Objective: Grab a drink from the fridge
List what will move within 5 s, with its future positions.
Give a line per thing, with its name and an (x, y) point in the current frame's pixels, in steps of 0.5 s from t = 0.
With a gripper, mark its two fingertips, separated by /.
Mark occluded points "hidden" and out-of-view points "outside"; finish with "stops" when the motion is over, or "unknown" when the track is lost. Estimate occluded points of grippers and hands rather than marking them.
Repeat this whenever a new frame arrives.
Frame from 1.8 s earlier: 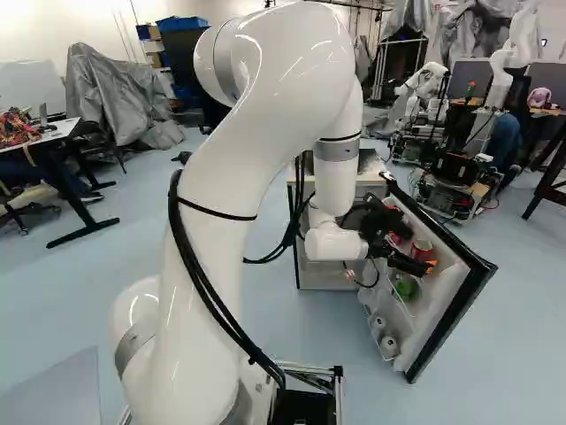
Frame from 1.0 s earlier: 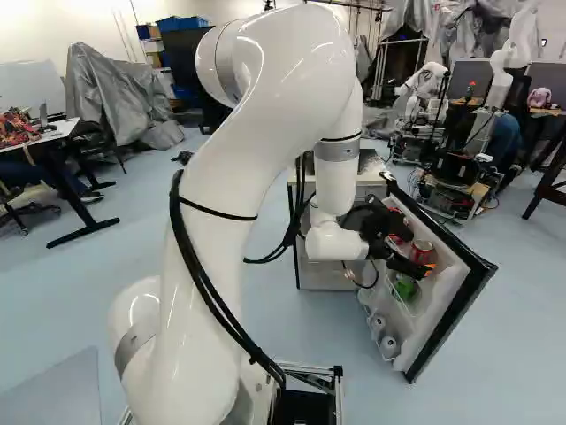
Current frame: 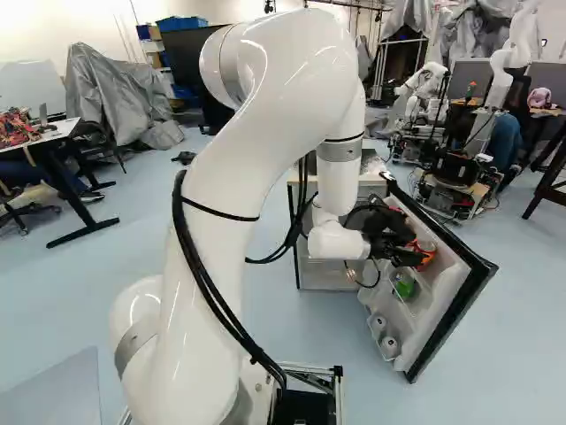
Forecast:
red soda can: (423, 254) (420, 255) (416, 254) (406, 251) (392, 245) (378, 237) (357, 229) (334, 220) (314, 212) (296, 204) (296, 209)
black mini fridge door: (422, 282) (421, 283) (419, 283) (412, 284) (403, 284) (394, 283) (388, 282) stops
robot gripper: (433, 255)/(424, 243) (428, 255)/(420, 243) (423, 254)/(415, 243) (415, 252)/(407, 240) (403, 245)/(393, 233) (388, 236)/(378, 225) (367, 229)/(355, 218) (344, 220)/(330, 211) (323, 211)/(308, 204) (305, 201)/(290, 195) (306, 204)/(289, 198)

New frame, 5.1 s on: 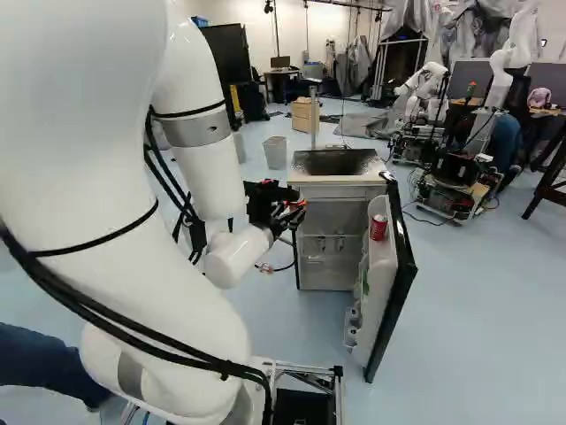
red soda can: (296, 210) (300, 210) (303, 211) (304, 203) (305, 195) (306, 187) (308, 179) (309, 174) (310, 169) (311, 165) (312, 163)
robot gripper: (306, 205)/(289, 199) (309, 206)/(293, 201) (312, 207)/(296, 203) (313, 199)/(297, 195) (315, 190)/(298, 187) (316, 183)/(299, 179) (318, 176)/(301, 171) (319, 170)/(302, 166) (320, 165)/(303, 161) (320, 160)/(304, 157) (321, 158)/(305, 155)

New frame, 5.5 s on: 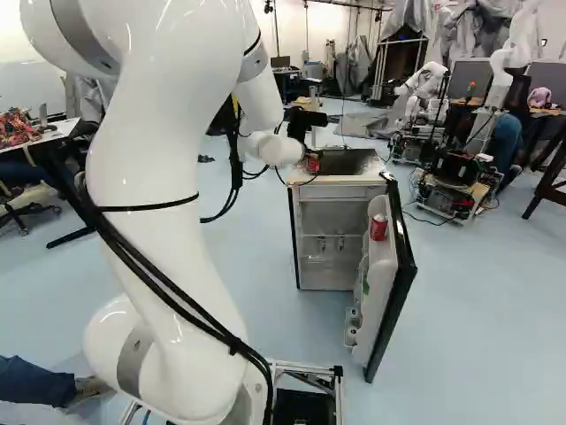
robot gripper: (323, 156)/(306, 153) (325, 158)/(304, 154) (328, 160)/(302, 155) (333, 163)/(300, 155) (339, 166)/(299, 154) (352, 169)/(312, 153) (370, 180)/(337, 157) (389, 196)/(361, 165) (407, 212)/(385, 172) (422, 219)/(405, 178) (434, 224)/(419, 182)

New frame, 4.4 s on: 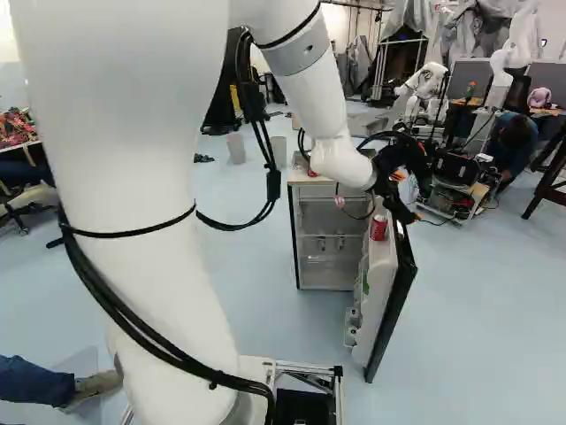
black mini fridge door: (385, 281) (385, 281) (385, 281) (385, 281) (385, 281) (385, 281) (385, 281) (385, 281) (380, 280) (368, 277) (359, 273)
robot gripper: (419, 219)/(402, 177) (432, 222)/(417, 181) (443, 231)/(427, 188) (449, 240)/(435, 195) (454, 250)/(443, 202) (454, 258)/(446, 209) (449, 265)/(444, 214) (443, 266)/(439, 215) (434, 265)/(431, 215) (424, 264)/(421, 214) (415, 263)/(411, 213)

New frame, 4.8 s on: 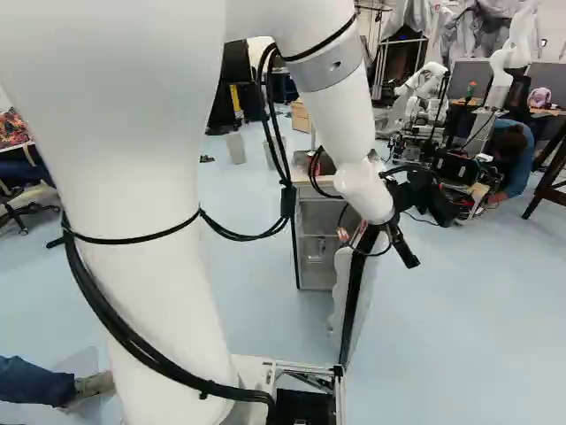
black mini fridge door: (361, 274) (356, 271) (352, 267) (351, 265) (349, 262) (347, 259) (346, 256) stops
robot gripper: (418, 264)/(415, 213) (411, 263)/(405, 212) (403, 262)/(396, 212) (393, 262)/(384, 212) (382, 261)/(373, 211) (371, 259)/(360, 210) (365, 259)/(352, 211) (368, 261)/(350, 214) (371, 260)/(342, 219) (372, 260)/(329, 225) (364, 249)/(313, 226)

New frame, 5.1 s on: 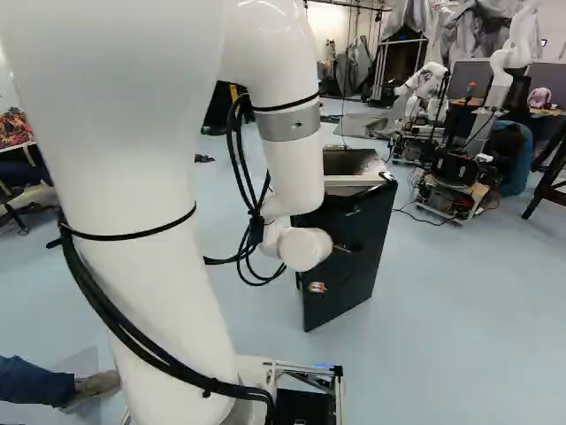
black mini fridge door: (344, 252) (343, 250) (342, 248) (342, 246) (341, 244) (341, 242) (341, 239) stops
robot gripper: (362, 246)/(310, 226) (356, 241)/(305, 225) (353, 235)/(303, 221) (351, 229)/(303, 215) (350, 223)/(302, 210) (348, 216)/(302, 204) (347, 211)/(302, 199) stops

